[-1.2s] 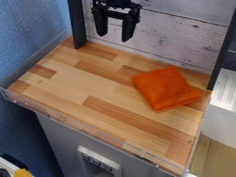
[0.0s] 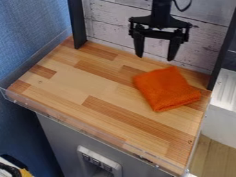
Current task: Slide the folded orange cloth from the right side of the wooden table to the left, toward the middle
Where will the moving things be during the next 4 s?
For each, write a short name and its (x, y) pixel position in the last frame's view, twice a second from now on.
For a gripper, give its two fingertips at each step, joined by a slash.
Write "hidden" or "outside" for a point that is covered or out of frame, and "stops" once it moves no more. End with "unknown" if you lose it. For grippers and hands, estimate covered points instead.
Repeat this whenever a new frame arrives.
folded orange cloth: (166, 89) (166, 89) (166, 89) (166, 89) (166, 89) (161, 85) (149, 80) (136, 76) (124, 74)
black robot gripper: (140, 57)/(170, 61) (153, 63)/(175, 66) (162, 75)/(171, 76) (163, 89)/(168, 89) (163, 97)/(168, 98) (156, 93)/(160, 94) (142, 88)/(146, 89) (128, 84)/(132, 85) (114, 81)/(118, 82)

